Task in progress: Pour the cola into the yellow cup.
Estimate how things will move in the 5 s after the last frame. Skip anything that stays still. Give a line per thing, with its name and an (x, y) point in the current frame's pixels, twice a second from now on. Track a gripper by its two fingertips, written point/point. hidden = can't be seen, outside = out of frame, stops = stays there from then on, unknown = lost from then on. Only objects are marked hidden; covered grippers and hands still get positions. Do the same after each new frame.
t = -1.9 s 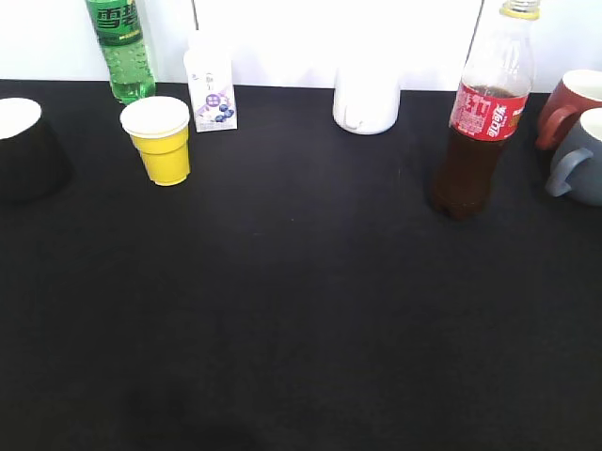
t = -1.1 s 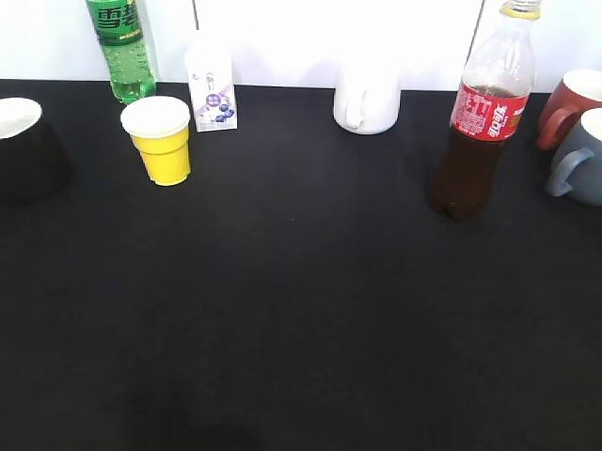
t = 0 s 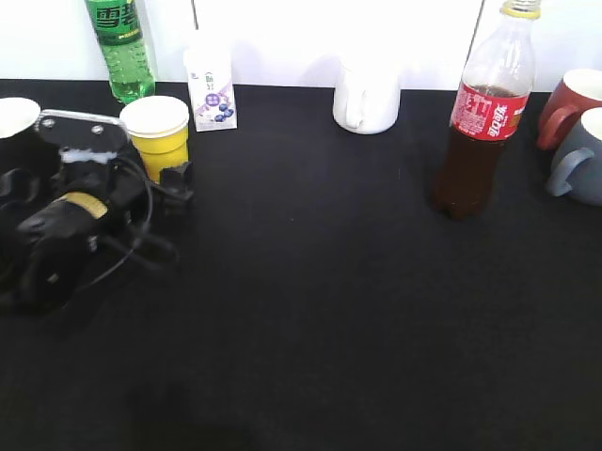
yellow paper cup: (159, 139) (192, 120) (219, 112) (237, 118) (254, 124) (257, 126) (257, 126) (257, 126) (257, 126) (257, 126) (264, 122)
robot's left gripper: (132, 167)/(184, 172) (153, 156)/(189, 159) (270, 144)/(293, 161) (266, 143)/(287, 171) stops
robot's right gripper: outside outside outside outside (528, 196)/(586, 173) (468, 251)/(530, 239) (446, 212)/(513, 215) (465, 153)/(538, 160) (445, 169)/(509, 169) (457, 132)/(519, 133) (456, 117)/(515, 114)

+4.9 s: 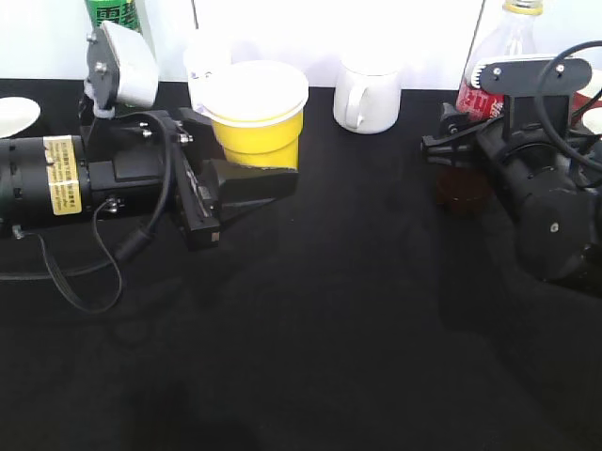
yellow paper cup: (257, 126) (287, 112) (316, 97) (318, 95) (302, 106) (306, 114) (309, 120) (309, 121) (308, 117) (278, 99) (217, 90)
cola bottle with red label: (487, 112) (481, 78) (474, 45) (476, 24) (479, 23) (469, 27) (461, 30) (462, 28) (460, 25) (480, 45) (470, 49)
robot's left gripper: (263, 147)/(285, 174) (263, 147)/(285, 174) (301, 102)/(325, 127) (320, 128)/(345, 153) (302, 127)/(326, 150) (306, 143)/(328, 168) (305, 144)/(327, 169) (304, 144)/(327, 170) (307, 141)/(330, 167) (280, 125)/(305, 144) (206, 102)/(232, 117)
robot's right gripper: (457, 114)/(517, 112) (460, 117)/(511, 114) (438, 54)/(490, 20) (452, 34)/outside (452, 47)/outside (465, 34)/outside (462, 32)/outside (462, 32)/outside (446, 29)/outside (464, 55)/(519, 50) (440, 52)/(494, 41)

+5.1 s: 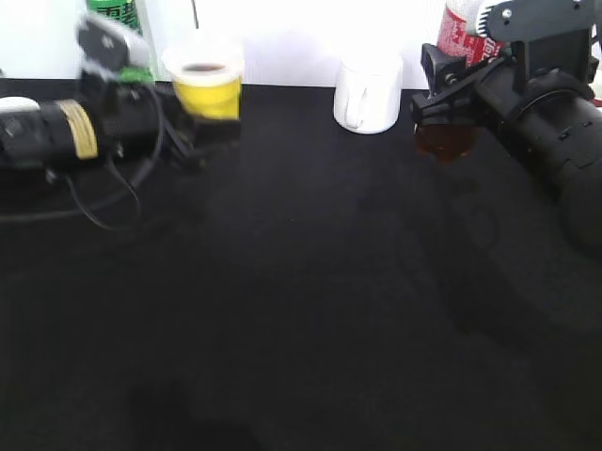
yellow paper cup: (207, 88) (182, 134) (168, 161) stops
cola bottle with red label: (466, 49) (466, 49) (464, 57) (459, 82) (454, 116) stops
robot's left gripper: (210, 112)/(234, 127) (188, 152)/(215, 165) (168, 178)/(199, 189) (91, 237)/(139, 249) (81, 229)/(127, 244) (86, 257)/(129, 259) (95, 243)/(137, 247) outside/(27, 222) outside stops
robot's right gripper: (438, 52)/(492, 40) (438, 53)/(491, 41) (437, 53)/(491, 41) (428, 107)/(476, 102) (425, 144)/(481, 142) (399, 202)/(454, 199) (424, 243)/(477, 220) (544, 230)/outside outside stops

